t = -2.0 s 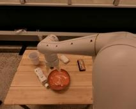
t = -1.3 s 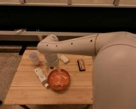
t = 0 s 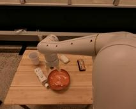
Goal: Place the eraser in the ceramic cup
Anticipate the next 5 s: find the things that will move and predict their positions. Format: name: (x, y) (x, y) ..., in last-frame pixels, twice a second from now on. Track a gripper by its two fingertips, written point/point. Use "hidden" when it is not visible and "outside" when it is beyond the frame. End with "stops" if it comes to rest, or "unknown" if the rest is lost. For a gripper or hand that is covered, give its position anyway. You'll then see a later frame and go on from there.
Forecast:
black and orange eraser: (81, 65) (81, 65) (81, 65) (81, 65) (81, 65) (81, 65) (81, 65) (81, 65) (81, 65) (76, 61) (70, 57)
robot's right gripper: (47, 73)/(60, 72) (48, 73)/(61, 72) (58, 68)/(70, 67) (71, 69)/(82, 68) (76, 68)/(86, 68) (77, 66)/(87, 66) (77, 65)/(87, 65) (76, 64)/(85, 63) (78, 64)/(81, 64) (77, 63)/(80, 63) (68, 56)/(71, 55)

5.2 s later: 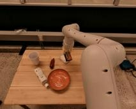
black and orange eraser: (68, 55) (59, 54) (54, 54) (50, 53) (50, 53) (49, 53) (45, 52) (39, 50) (33, 49) (30, 49) (30, 51)
robot's right gripper: (64, 54)/(67, 54) (56, 53)/(58, 53) (50, 53)/(52, 52) (47, 52)/(49, 51) (46, 52)/(48, 51) (46, 52)/(48, 51) (41, 51)/(43, 50) (34, 49)/(36, 48) (29, 48)/(30, 46) (25, 49)/(27, 48) (23, 53)/(28, 48)

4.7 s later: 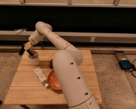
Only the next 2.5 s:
black and orange eraser: (30, 50) (31, 52) (32, 55) (34, 58) stops
robot's right gripper: (24, 51)/(27, 48) (22, 55)/(29, 48) (23, 55)/(29, 48) (24, 54)/(30, 46) (28, 55)/(33, 47) (32, 58)/(37, 51)

